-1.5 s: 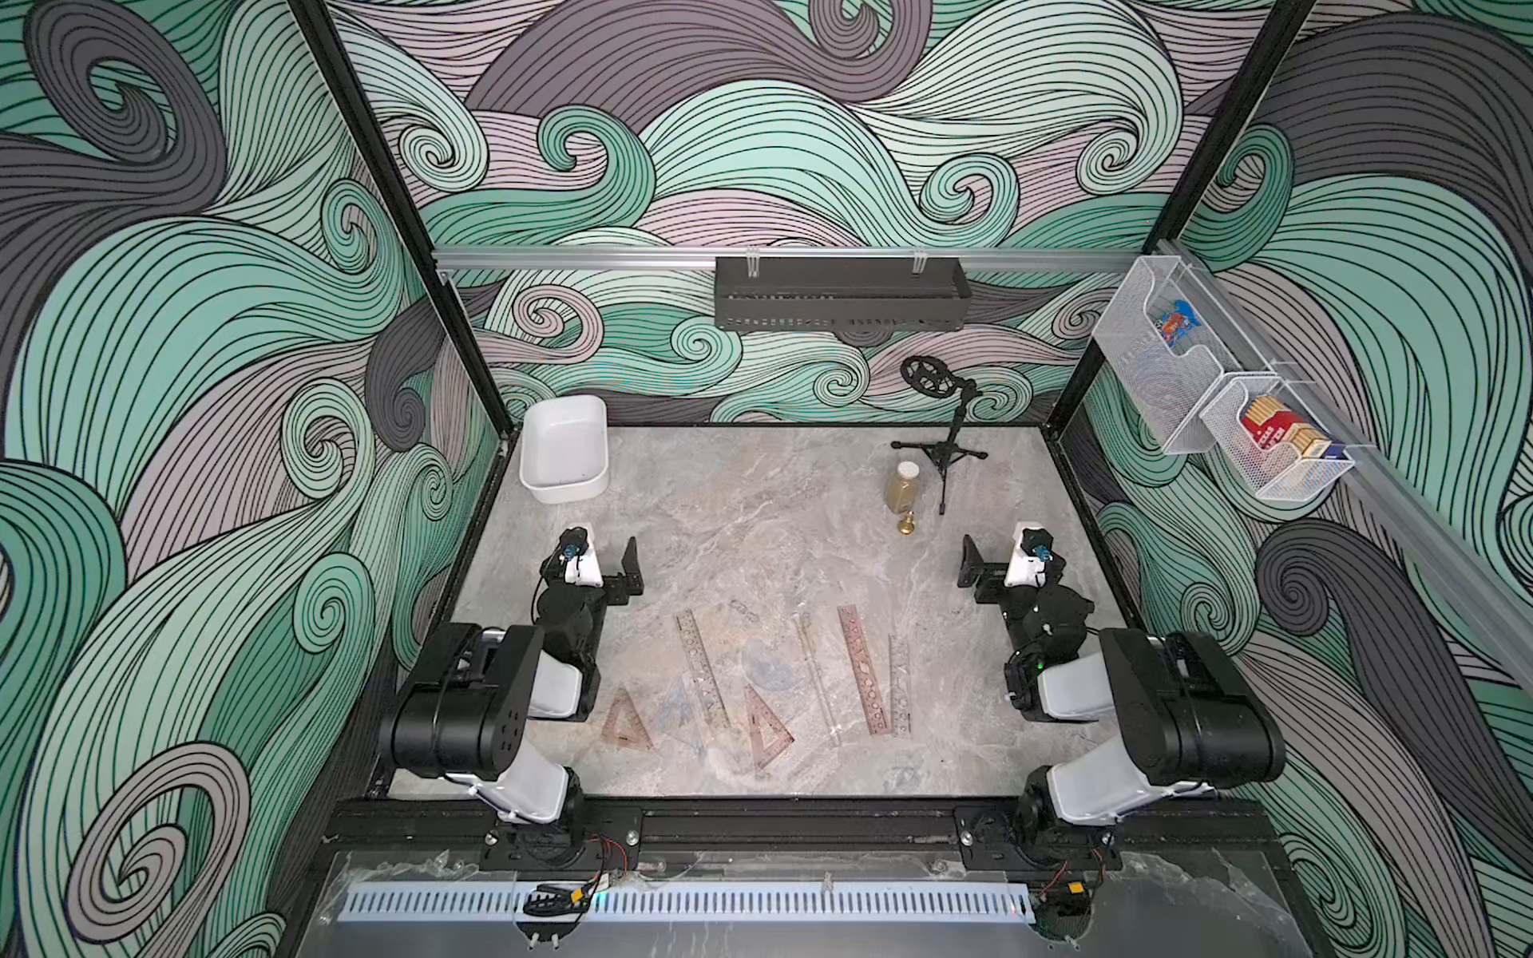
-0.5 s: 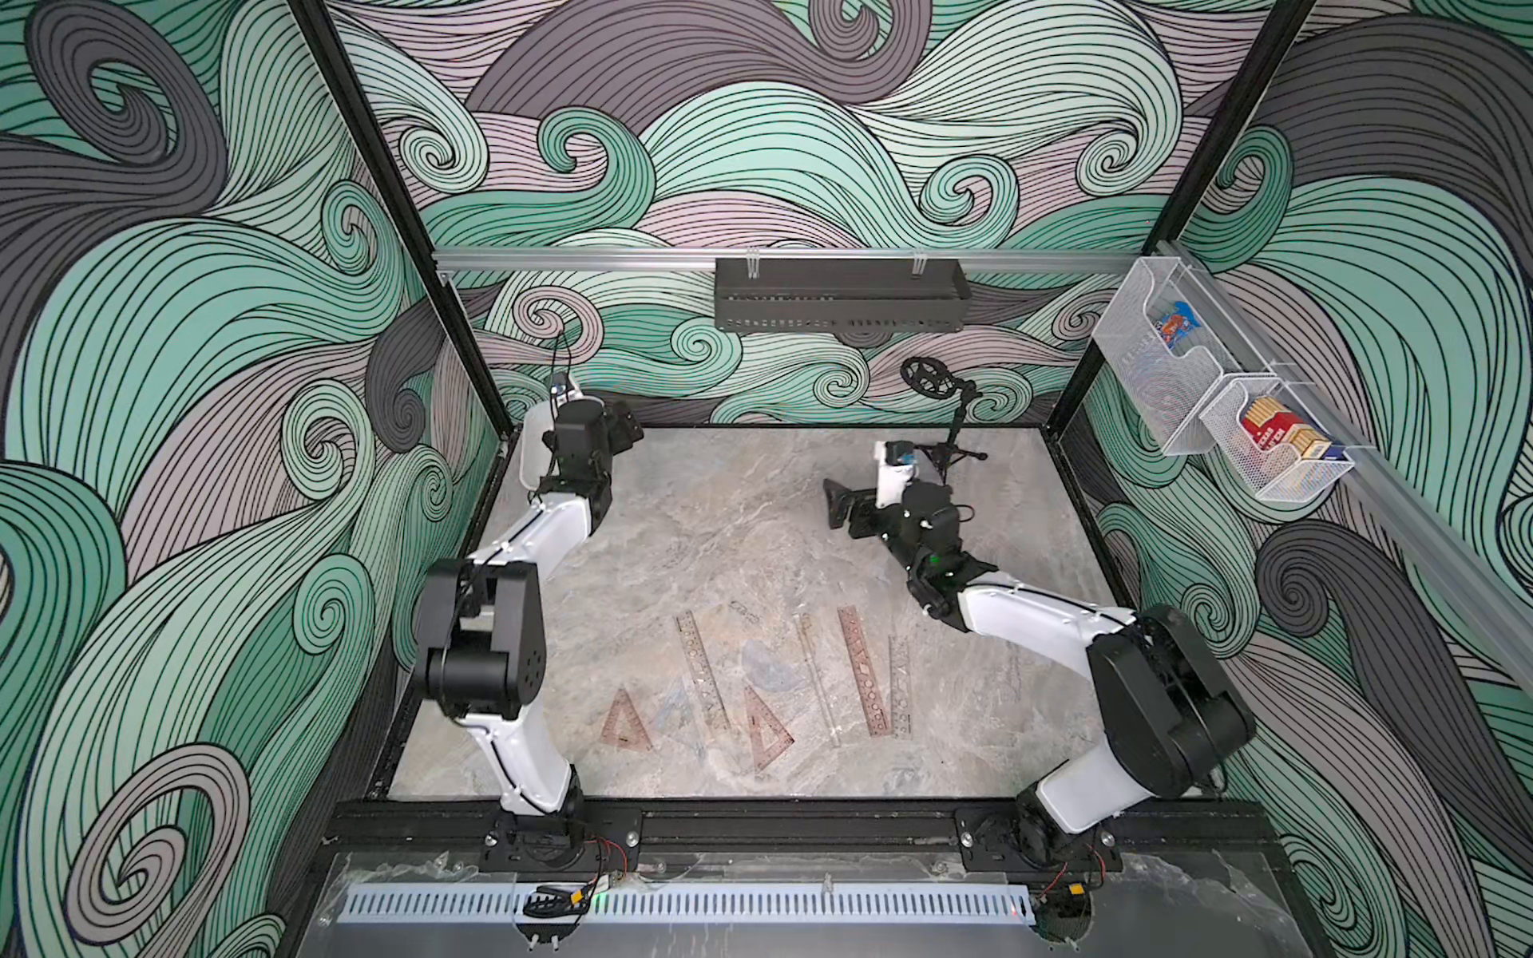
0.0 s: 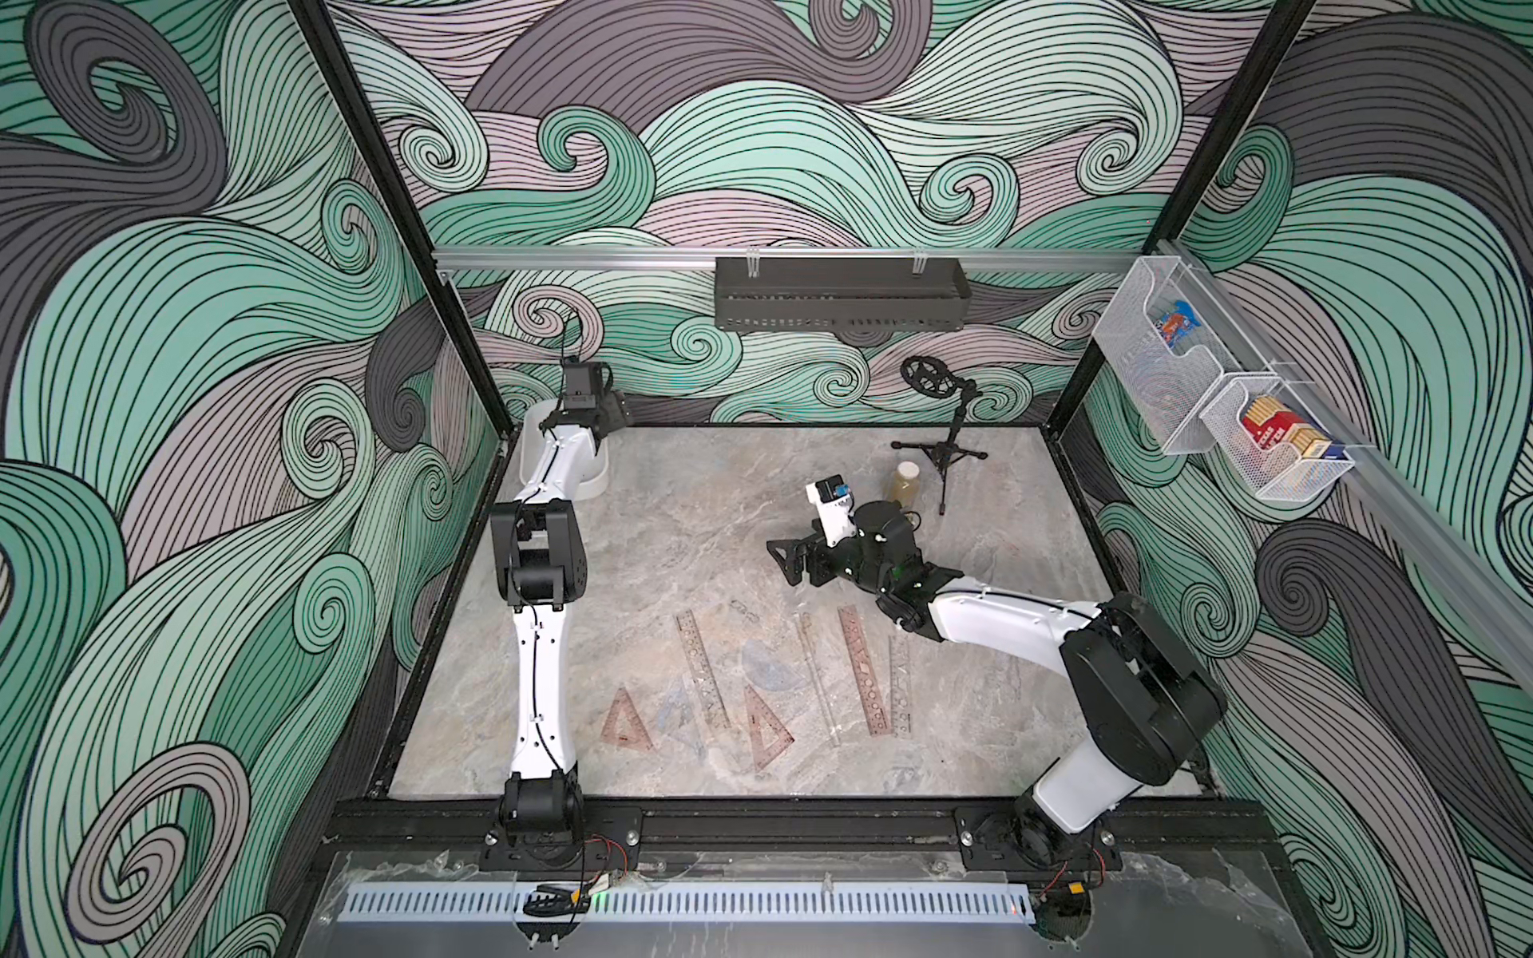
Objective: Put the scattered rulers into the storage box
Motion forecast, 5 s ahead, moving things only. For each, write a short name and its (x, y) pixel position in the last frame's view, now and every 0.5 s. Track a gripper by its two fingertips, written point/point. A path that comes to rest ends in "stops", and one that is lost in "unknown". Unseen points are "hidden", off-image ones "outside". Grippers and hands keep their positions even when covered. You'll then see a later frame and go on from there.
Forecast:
white storage box: (565, 448) (579, 455) (592, 461) (662, 488) (740, 517) (733, 513) (731, 513) (739, 518) (762, 531) (778, 537) (784, 539)
robot's left gripper: (581, 419)/(621, 404) (603, 440)/(627, 432) (626, 446)/(629, 444) (757, 519)/(761, 520) (738, 531)/(769, 533) (659, 557)/(705, 542) (671, 565)/(714, 547) (674, 549)/(715, 529) (698, 535)/(736, 516) (715, 530)/(752, 512) (720, 532)/(756, 514)
robot's right gripper: (769, 544)/(813, 523) (770, 551)/(813, 531) (778, 532)/(824, 512) (831, 552)/(879, 539) (807, 513)/(853, 506) (776, 471)/(816, 469) (752, 487)/(781, 483) (772, 504)/(800, 499) (801, 541)/(834, 536) (814, 555)/(850, 552) (817, 562)/(856, 560)

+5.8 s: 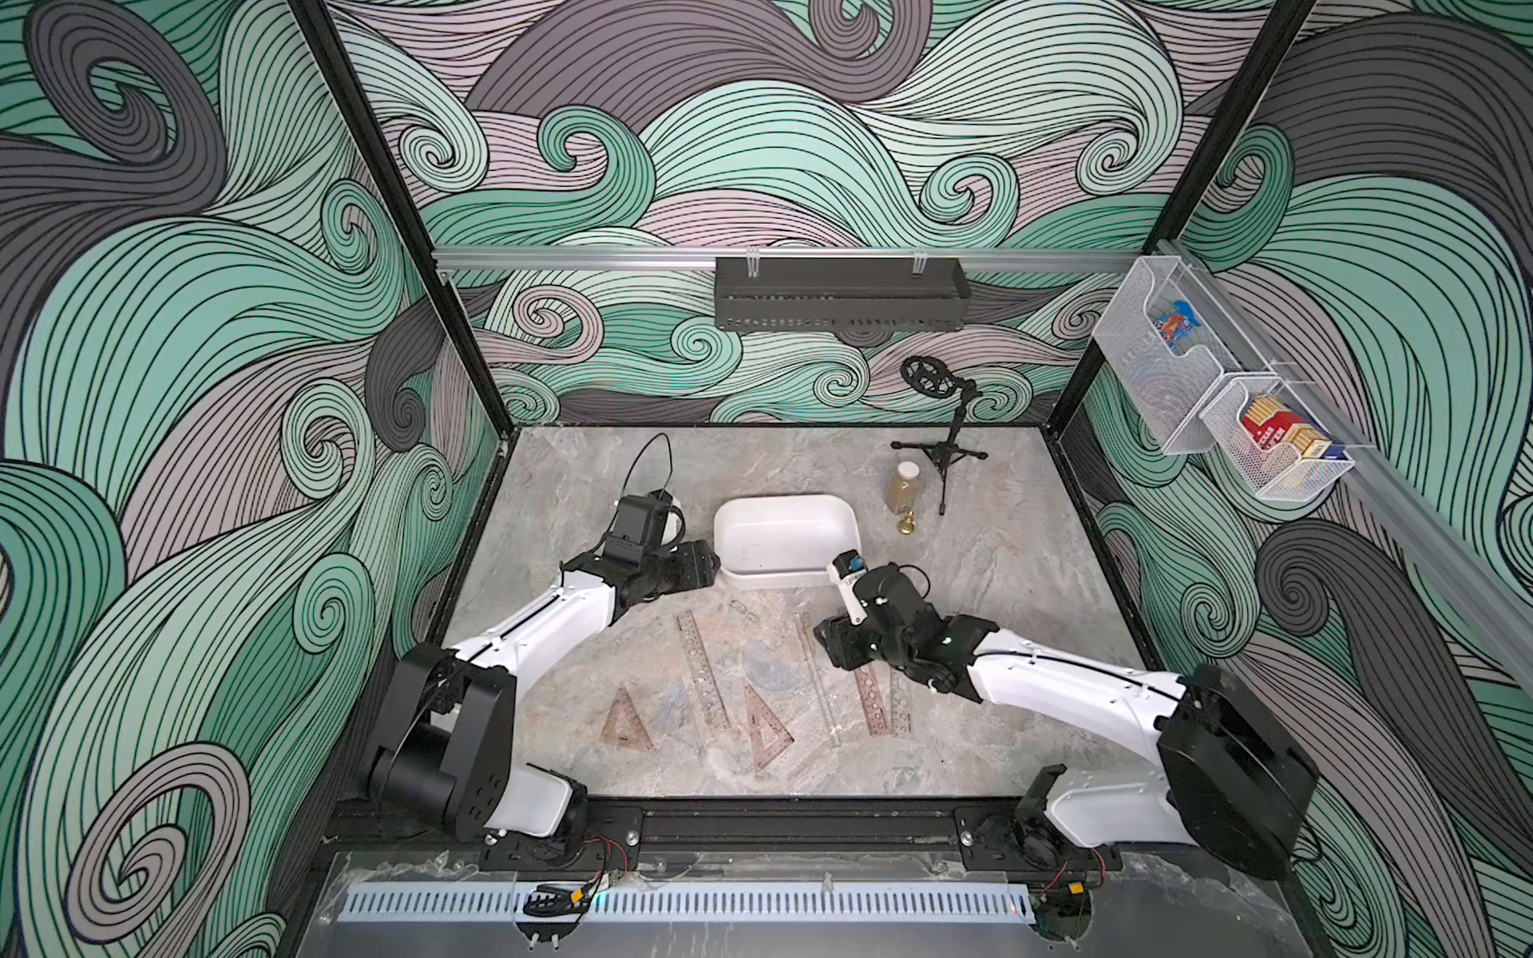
clear straight ruler: (817, 678) (817, 678) (821, 678) (818, 638) (814, 589) (801, 529) (794, 535) (790, 546) stops
robot's left gripper: (683, 569)/(719, 562) (676, 582)/(714, 579) (675, 582)/(714, 579) (675, 582)/(713, 578) (670, 577)/(709, 573) (665, 578)/(704, 575) (665, 580)/(704, 576) (663, 580)/(702, 576) (662, 579)/(701, 575) (664, 579)/(703, 574) (683, 617)/(720, 609)
robot's right gripper: (817, 630)/(846, 619) (807, 678)/(827, 669) (816, 673)/(824, 670) (823, 670)/(827, 668) (796, 561)/(801, 558) (793, 497)/(796, 493) (784, 516)/(786, 512) (786, 544)/(788, 540) (781, 535)/(785, 525) (782, 512)/(794, 495) (772, 646)/(796, 614)

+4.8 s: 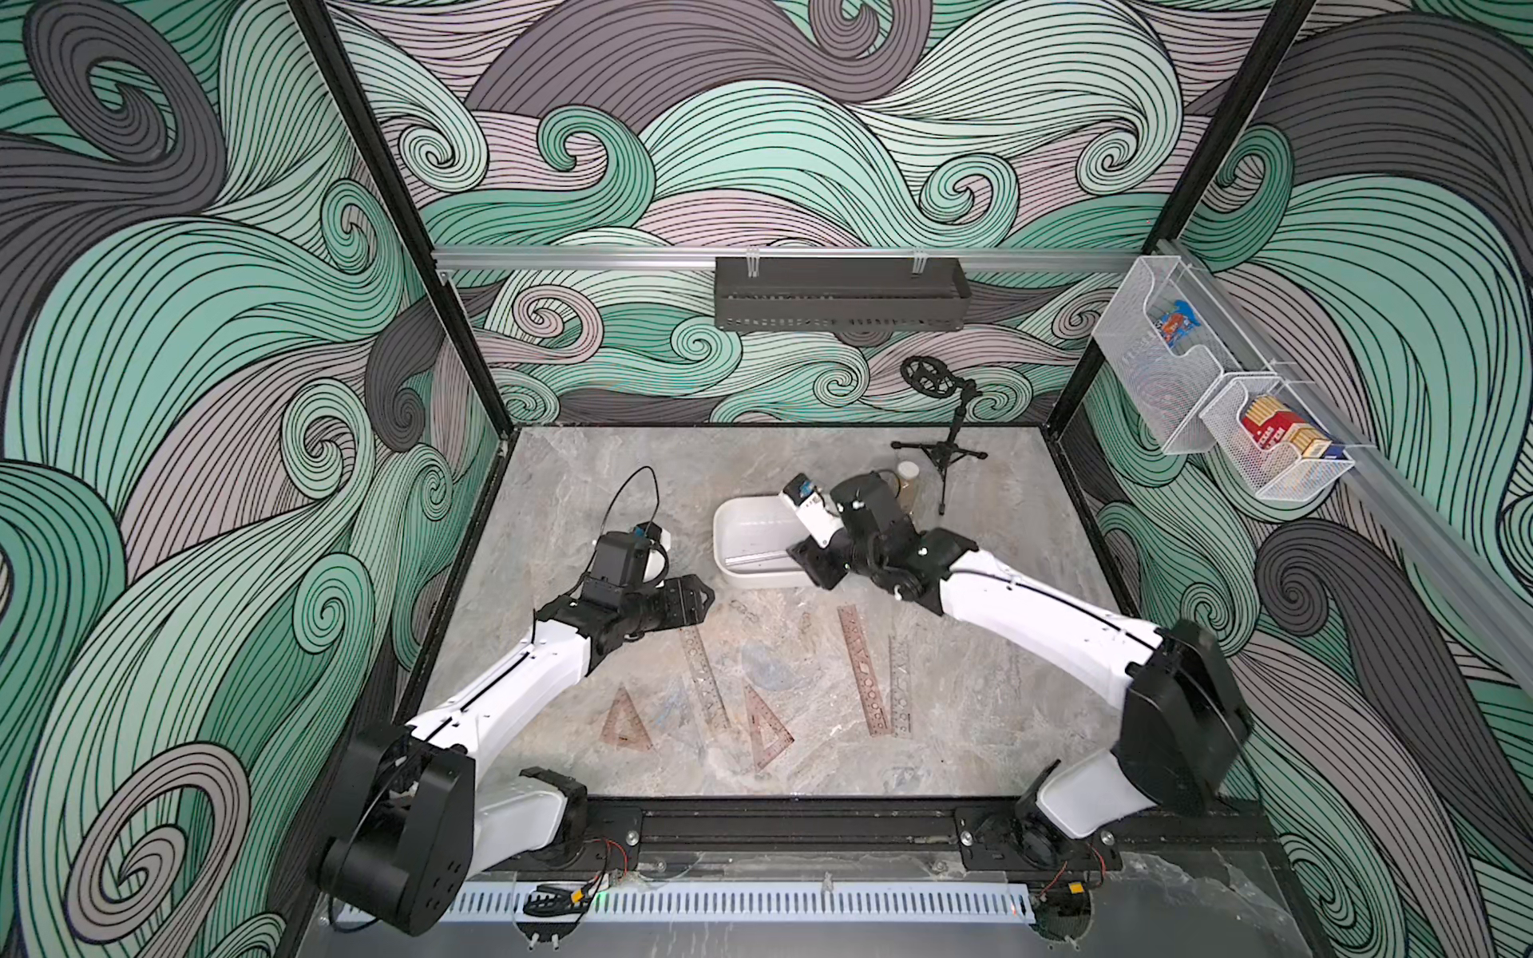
robot's left gripper: (677, 602)/(713, 595) (687, 614)/(723, 605) (689, 616)/(725, 606) (691, 630)/(725, 619) (697, 636)/(728, 624) (719, 663)/(741, 654) (732, 679)/(754, 669) (742, 660)/(764, 650) stops
robot's right gripper: (790, 551)/(813, 528) (769, 705)/(796, 661) (773, 693)/(806, 649) (766, 685)/(796, 649) (754, 689)/(779, 662) (774, 657)/(796, 640) (780, 657)/(801, 644) (787, 673)/(807, 661) (792, 670)/(810, 660) (785, 653)/(790, 650) (785, 651)/(789, 649)

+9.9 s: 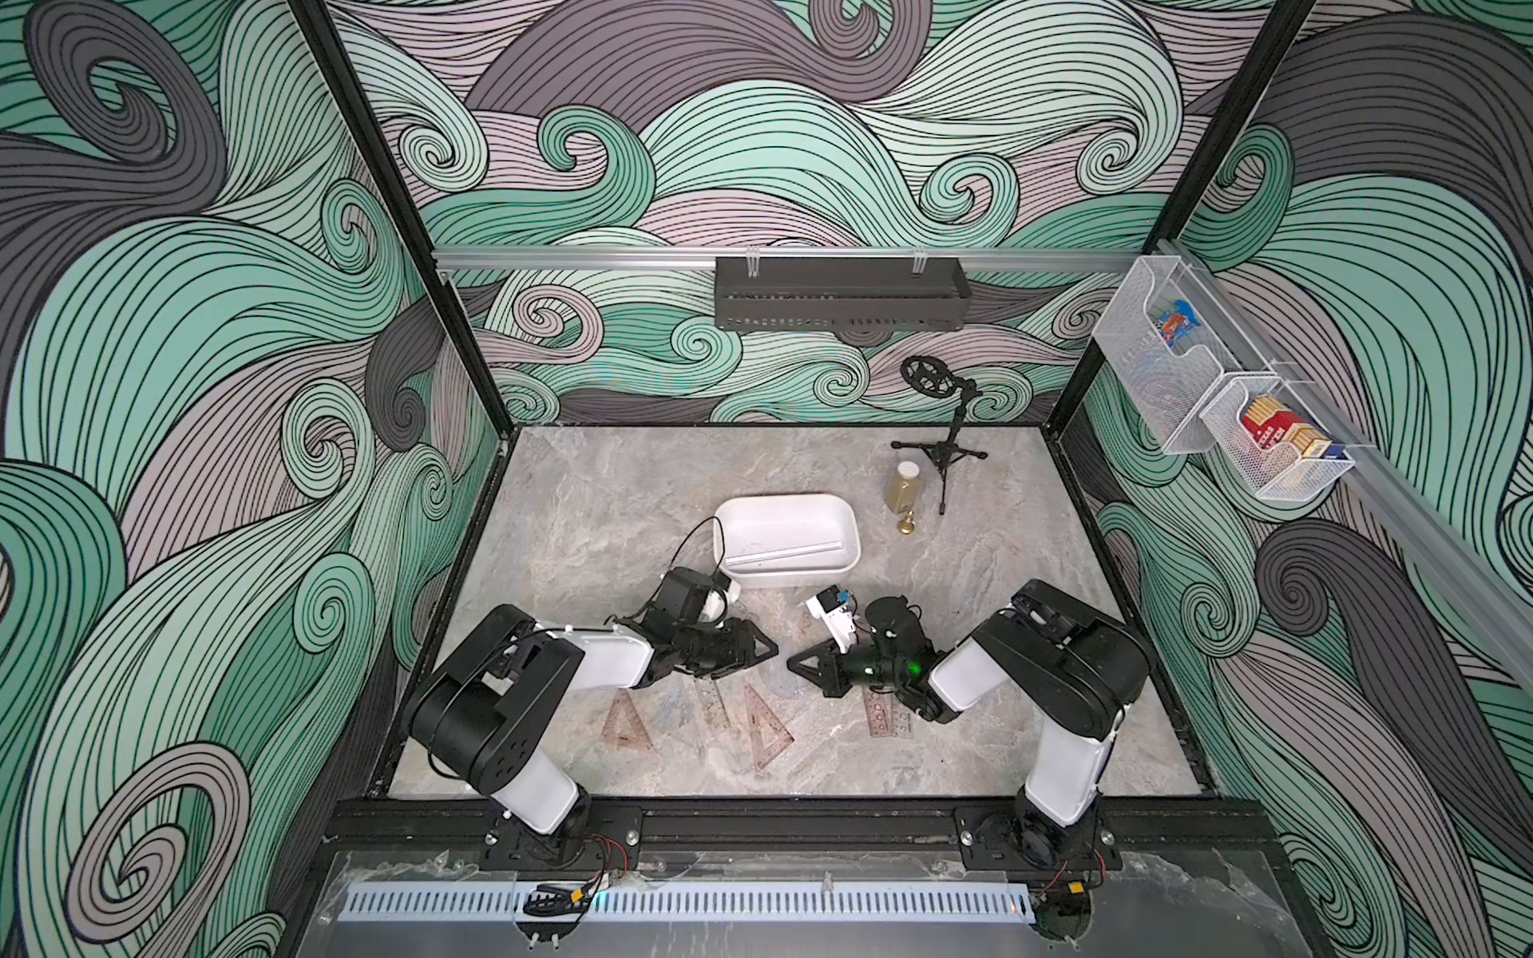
clear bluish protractor: (778, 668) (778, 668) (778, 668) (778, 668) (778, 668) (780, 668) (783, 668) (801, 635) (800, 599) (784, 549) (754, 544)
robot's left gripper: (754, 660)/(776, 652) (755, 659)/(777, 651) (754, 660)/(776, 652) (755, 660)/(777, 654) (755, 660)/(778, 654) (758, 661)/(782, 655) (769, 668)/(781, 665) (779, 653)/(781, 652) (791, 601)/(792, 600) (757, 585)/(776, 576) (695, 575)/(725, 564)
robot's right gripper: (790, 665)/(791, 664) (791, 665)/(791, 665) (791, 666)/(792, 665) (792, 666)/(793, 665) (793, 666)/(793, 665) (793, 666)/(794, 665) (793, 666)/(793, 665) (806, 636)/(813, 632) (805, 604)/(806, 604) (789, 559)/(790, 559) (752, 539)/(754, 539)

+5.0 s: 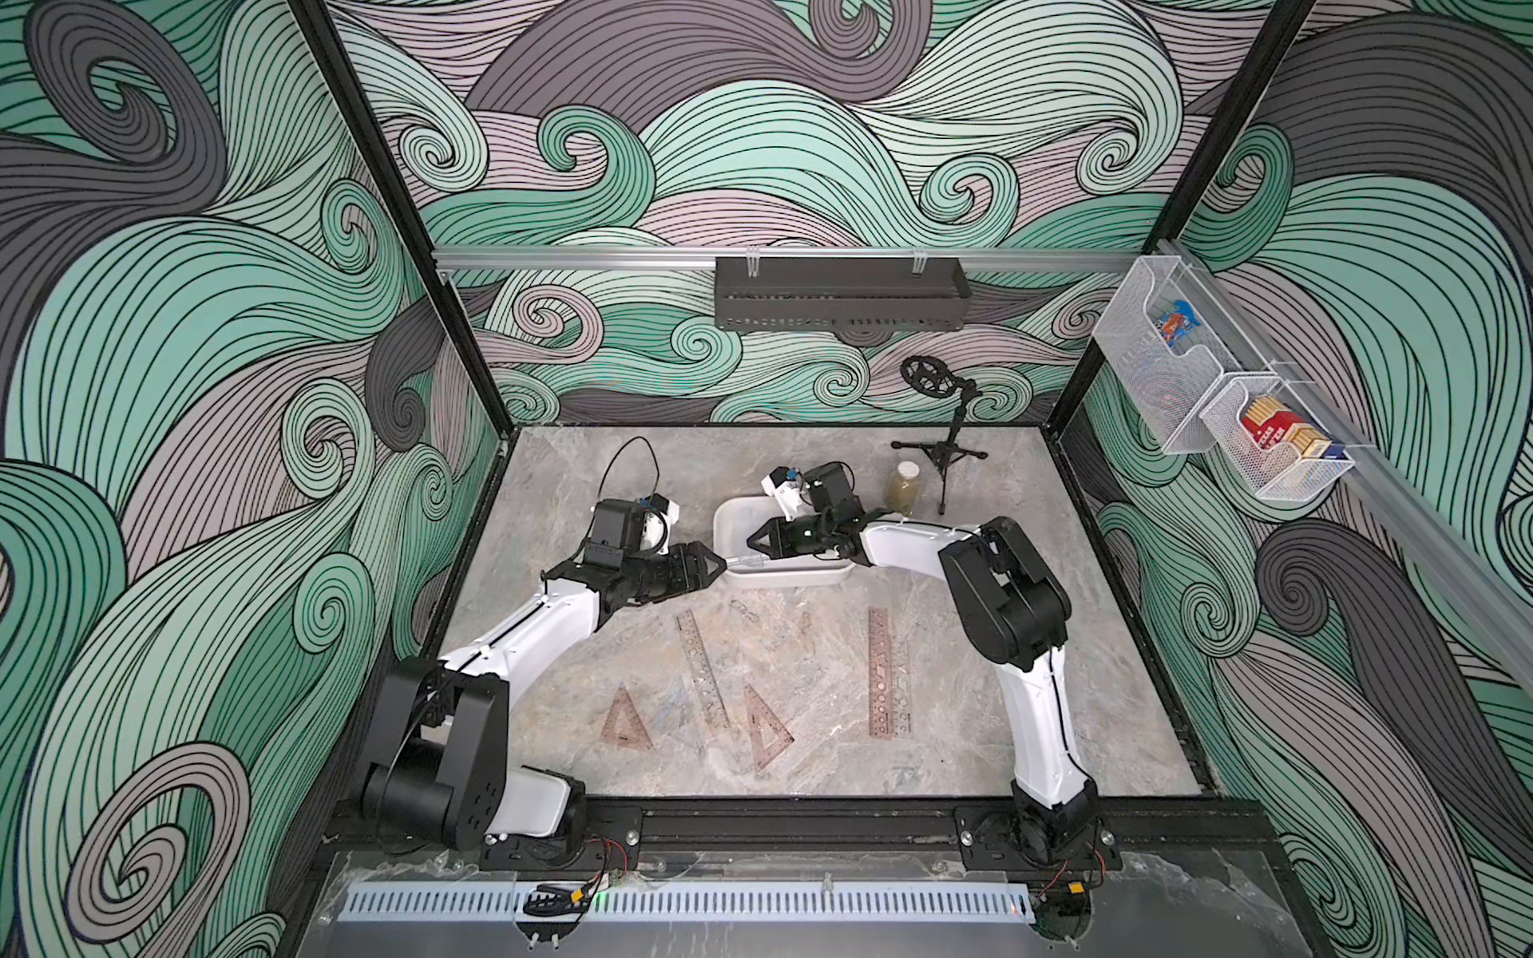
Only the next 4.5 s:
pink triangle ruler: (764, 728) (764, 728) (764, 728) (764, 728) (764, 728) (766, 730) (788, 690) stops
robot's left gripper: (694, 576)/(725, 565) (693, 584)/(724, 574) (693, 587)/(724, 576) (688, 614)/(718, 603) (681, 629)/(713, 615) (680, 635)/(712, 620) (686, 645)/(717, 629) (694, 646)/(723, 630) stops
robot's right gripper: (751, 541)/(752, 541) (743, 543)/(748, 543) (749, 535)/(763, 533) (753, 569)/(772, 557) (759, 723)/(783, 691) (765, 731)/(793, 691) (785, 686)/(814, 652) (774, 684)/(805, 648) (795, 711)/(826, 678) (798, 702)/(824, 677)

